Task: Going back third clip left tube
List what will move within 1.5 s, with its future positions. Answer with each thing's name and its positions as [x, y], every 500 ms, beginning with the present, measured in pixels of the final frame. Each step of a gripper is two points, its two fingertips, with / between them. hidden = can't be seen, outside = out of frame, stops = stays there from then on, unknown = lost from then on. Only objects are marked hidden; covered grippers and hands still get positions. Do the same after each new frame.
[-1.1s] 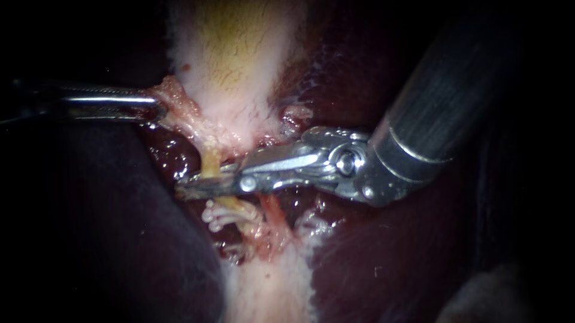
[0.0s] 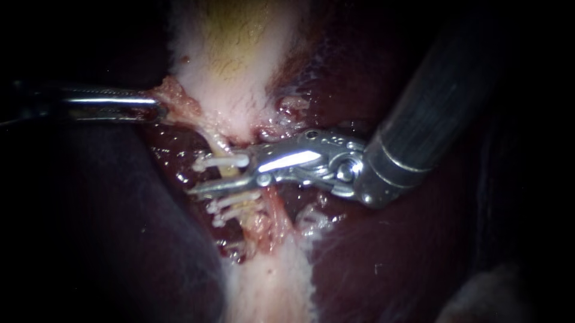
right gripper: [208, 153]/[187, 192] [230, 145]/[213, 189] [287, 156]/[285, 208] [328, 160]/[328, 215]

